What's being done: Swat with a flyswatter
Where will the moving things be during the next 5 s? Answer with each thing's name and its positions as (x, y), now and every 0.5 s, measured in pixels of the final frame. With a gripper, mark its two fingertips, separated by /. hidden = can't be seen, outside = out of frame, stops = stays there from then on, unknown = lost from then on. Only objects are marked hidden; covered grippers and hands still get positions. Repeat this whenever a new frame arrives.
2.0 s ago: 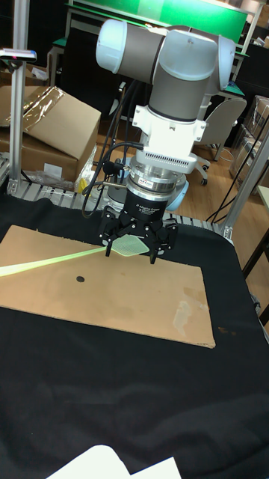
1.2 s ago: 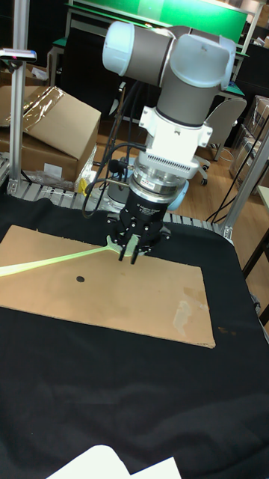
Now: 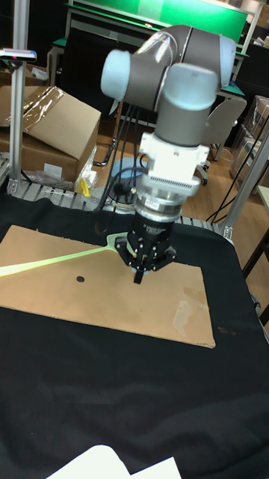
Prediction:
black two-finger gripper: (136, 282)/(139, 283) (133, 287)/(136, 287) (127, 285)/(131, 285) (121, 280)/(124, 281) (112, 288)/(116, 288) (104, 302)/(108, 302) (99, 309)/(103, 309) (98, 310)/(101, 310) (96, 313)/(100, 313) (80, 306)/(87, 306) (54, 292)/(65, 292)

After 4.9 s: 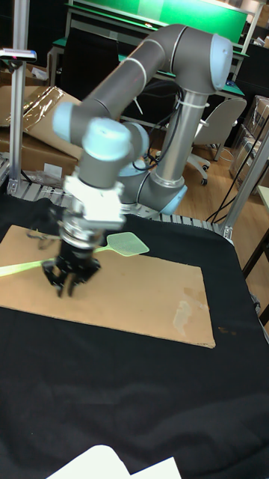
black two-finger gripper: (60, 296)/(70, 296) (33, 275)/(46, 276) (25, 271)/(42, 273) (21, 271)/(41, 274) (19, 271)/(37, 275) (14, 267)/(31, 274) (12, 265)/(32, 272) (16, 264)/(31, 272) (14, 265)/(29, 273) (13, 260)/(30, 270) (12, 259)/(31, 270)

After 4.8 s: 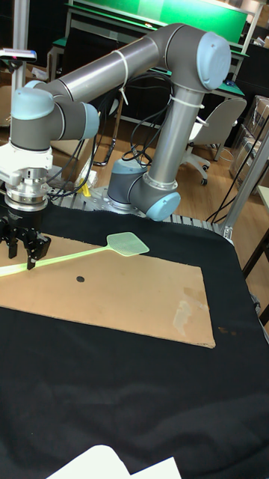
light green flyswatter: (78, 255) (78, 255) (78, 255) (77, 254) (76, 254) (75, 254) (75, 254) (74, 253) (71, 248) (67, 244) (60, 241)
brown cardboard sheet with black dot: (103, 286) (103, 286) (103, 286) (103, 286) (103, 286) (103, 286) (103, 285) (103, 284) (103, 281) (102, 277) (102, 276)
black two-finger gripper: (12, 257)/(31, 269) (11, 261)/(30, 273) (9, 264)/(29, 276) (6, 263)/(26, 275) (3, 262)/(24, 275) (3, 263)/(23, 275) (4, 264)/(23, 276) (4, 265)/(24, 277) (4, 269)/(25, 276) (3, 272)/(26, 276) (4, 274)/(26, 276)

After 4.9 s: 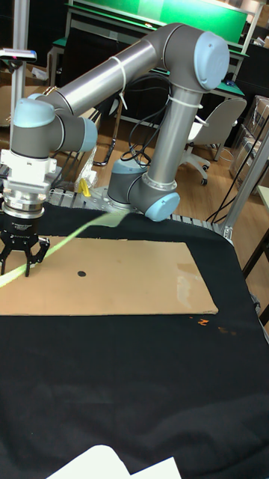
light green flyswatter: (65, 242) (37, 241) (20, 239) (25, 238) (36, 237) (53, 240) (73, 248) (85, 257) (84, 258) (82, 259) (80, 256)
black two-finger gripper: (3, 274)/(27, 276) (7, 273)/(23, 275) (9, 273)/(21, 274) (14, 272)/(26, 273) (25, 273)/(38, 274) (42, 277)/(55, 278) (62, 287)/(76, 288) (75, 296)/(88, 298) (76, 296)/(89, 297) (78, 296)/(90, 297) (76, 293)/(89, 294)

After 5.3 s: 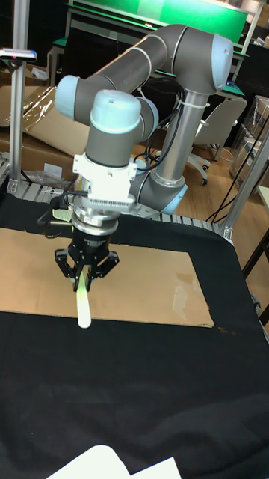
light green flyswatter: (78, 254) (77, 260) (79, 262) (80, 263) (82, 264) (86, 275) (90, 281) (94, 285) (96, 293) (98, 305) (105, 313)
black two-finger gripper: (75, 291)/(88, 291) (76, 298)/(89, 298) (78, 299)/(91, 299) (80, 300)/(93, 300) (82, 300)/(95, 300) (89, 312)/(102, 311) (94, 318)/(106, 317) (98, 322)/(110, 321) (105, 334)/(116, 332) (113, 350)/(124, 346) (121, 359)/(132, 355)

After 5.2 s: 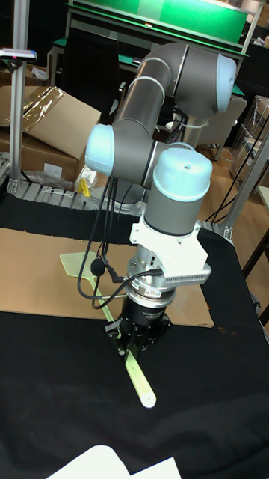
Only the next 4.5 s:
light green flyswatter: (108, 316) (109, 326) (111, 333) (114, 337) (118, 342) (119, 341) (114, 335) (108, 328) (110, 318) (112, 308)
black two-finger gripper: (125, 363)/(136, 359) (130, 376)/(141, 372) (134, 385)/(146, 381) (138, 391)/(151, 387) (142, 397)/(155, 393) (142, 398)/(155, 394) (132, 389)/(144, 385) (120, 378)/(132, 375) (113, 367)/(124, 366) (106, 356)/(117, 357)

